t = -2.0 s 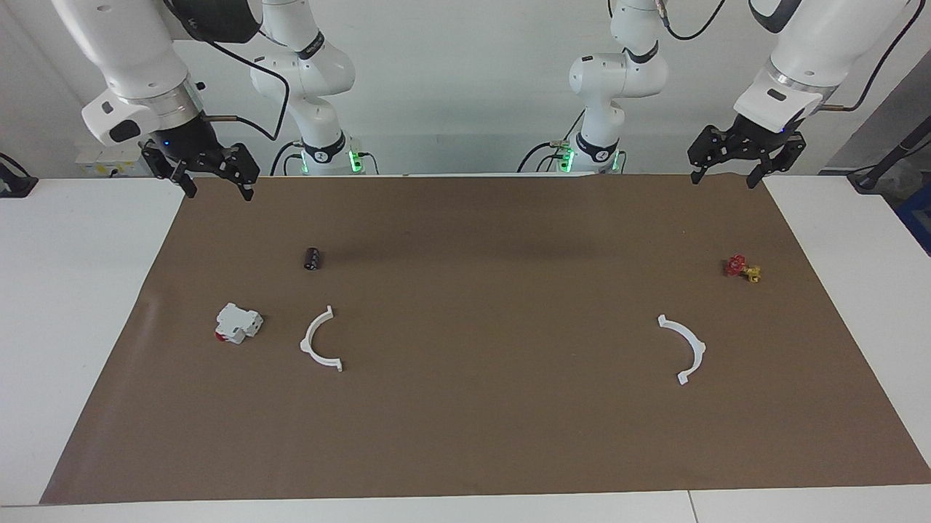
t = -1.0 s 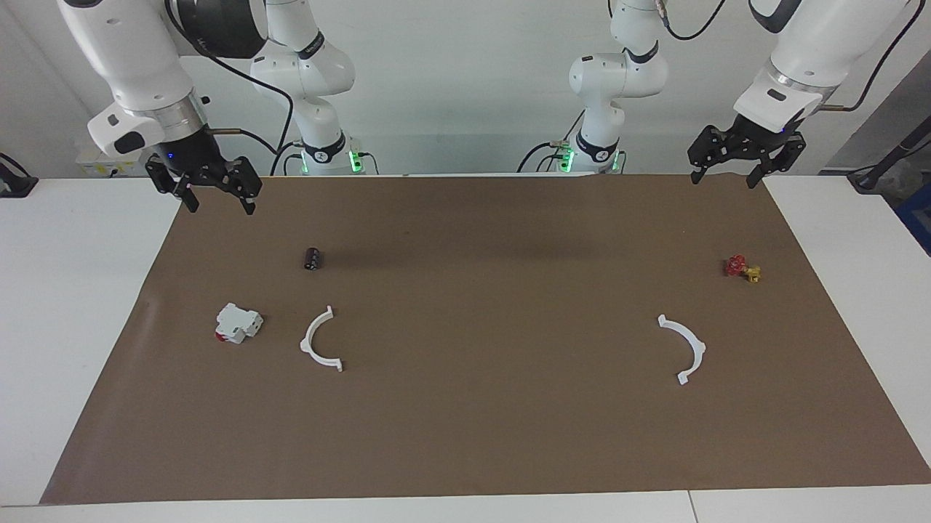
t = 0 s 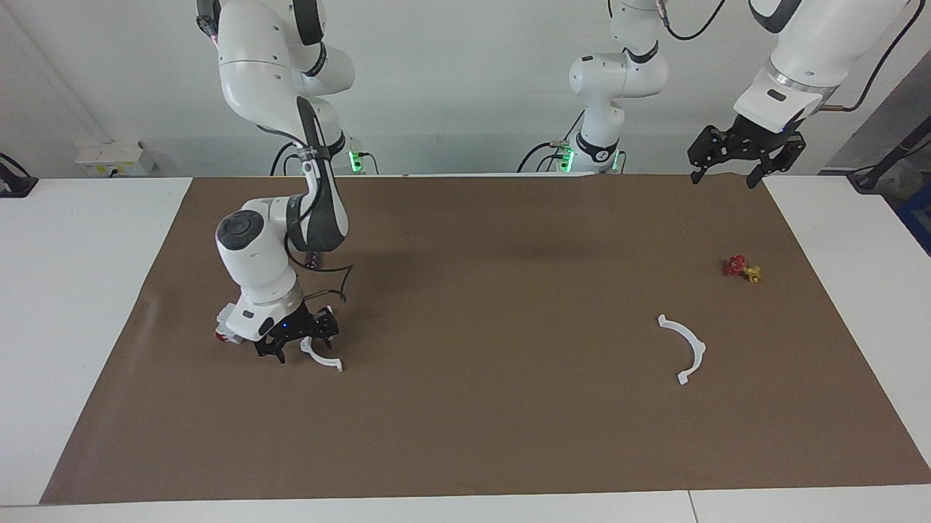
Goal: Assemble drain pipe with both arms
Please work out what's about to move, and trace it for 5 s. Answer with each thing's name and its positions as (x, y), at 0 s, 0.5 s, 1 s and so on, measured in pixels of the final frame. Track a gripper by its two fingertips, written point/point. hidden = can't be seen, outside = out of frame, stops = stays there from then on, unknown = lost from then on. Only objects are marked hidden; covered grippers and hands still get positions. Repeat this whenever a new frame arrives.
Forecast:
white half-ring pipe clamp: (319, 340) (319, 340) (333, 331) (432, 300) (469, 296) (464, 302) stops
robot's left gripper: (699, 179)/(751, 182) (698, 178)/(750, 181) (698, 178)/(749, 181) (706, 183)/(757, 185) (716, 213)/(766, 214) (720, 281)/(767, 280) (703, 330)/(746, 329) (695, 355)/(734, 353) (686, 354)/(723, 353) (690, 356)/(716, 354) (695, 353)/(704, 353)
robot's right gripper: (285, 360)/(327, 347) (298, 356)/(315, 350) (312, 345)/(321, 342) (417, 312)/(426, 308) (455, 312)/(463, 309) (445, 315)/(453, 312) (446, 313)/(454, 310) (442, 314)/(457, 310) (424, 310)/(464, 300) (329, 291)/(378, 289) (237, 231)/(289, 236)

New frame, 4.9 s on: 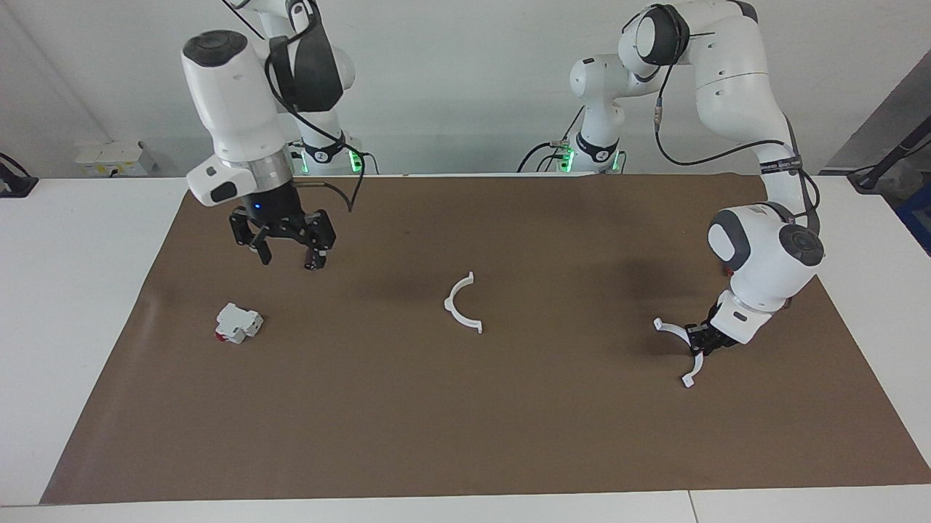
white half-ring pipe clamp: (682, 350) (651, 347) (599, 340) (530, 322) (507, 310) (499, 306) (493, 304) stops
robot's left gripper: (696, 353)/(705, 353) (663, 354)/(673, 355) (606, 349)/(615, 352) (541, 330)/(550, 332) (517, 317)/(526, 318) (508, 312)/(517, 313) (503, 309)/(512, 309) stops
robot's right gripper: (247, 241)/(298, 246) (177, 189)/(230, 195) (184, 186)/(237, 190) (192, 185)/(244, 188) stops

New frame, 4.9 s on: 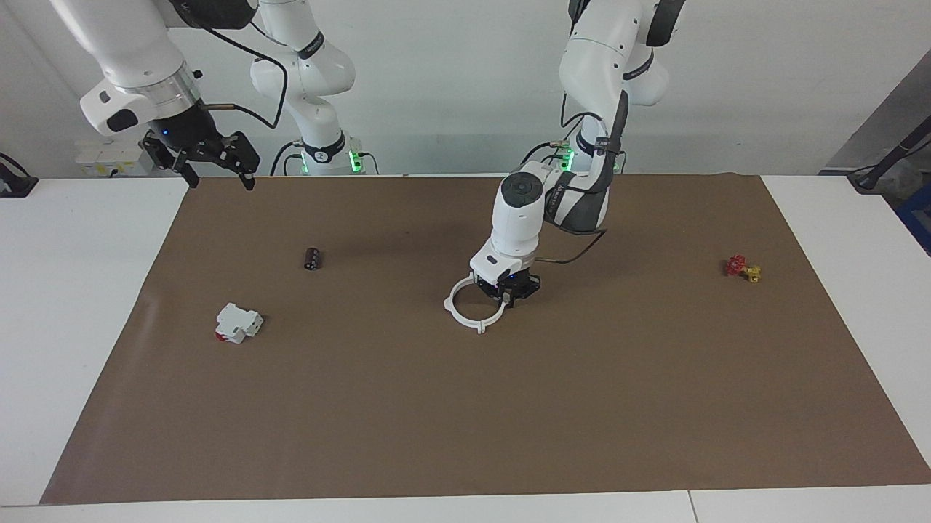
robot's left gripper: (501, 306)/(509, 307) (501, 306)/(509, 306) (501, 306)/(509, 306) (500, 307)/(509, 308) (497, 310)/(509, 310) (489, 309)/(518, 309) (485, 307)/(523, 308) (487, 311)/(526, 312) (524, 326)/(560, 327) (606, 299)/(653, 301) (677, 258)/(726, 260)

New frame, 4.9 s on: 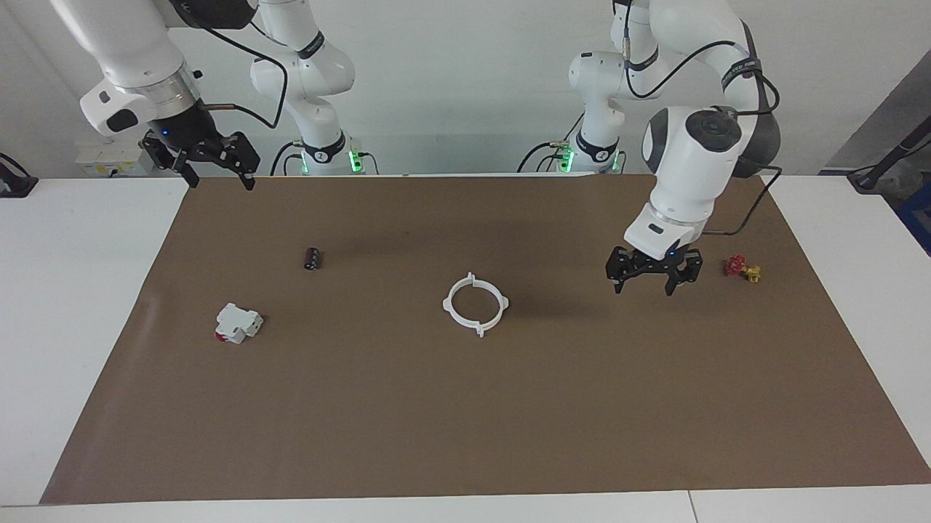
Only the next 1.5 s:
robot's left gripper: (659, 270)/(707, 272) (712, 224)/(763, 227) (727, 178)/(783, 181) (716, 175)/(768, 178)

